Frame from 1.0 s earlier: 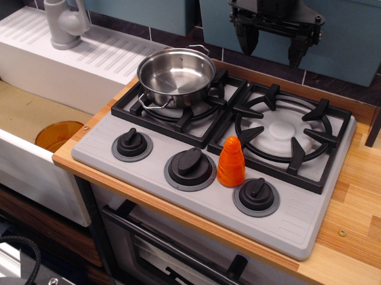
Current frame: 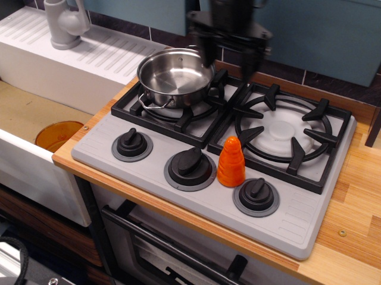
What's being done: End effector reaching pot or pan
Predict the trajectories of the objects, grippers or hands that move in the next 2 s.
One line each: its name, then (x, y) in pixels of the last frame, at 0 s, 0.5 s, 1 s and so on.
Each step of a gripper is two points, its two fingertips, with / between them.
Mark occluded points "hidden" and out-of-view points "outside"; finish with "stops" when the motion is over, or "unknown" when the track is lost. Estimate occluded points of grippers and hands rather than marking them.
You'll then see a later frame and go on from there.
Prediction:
black robot gripper: (207, 66)/(246, 80) (186, 58)/(221, 71) (176, 56)/(211, 68) (199, 76)/(236, 88) (204, 87)/(243, 99)

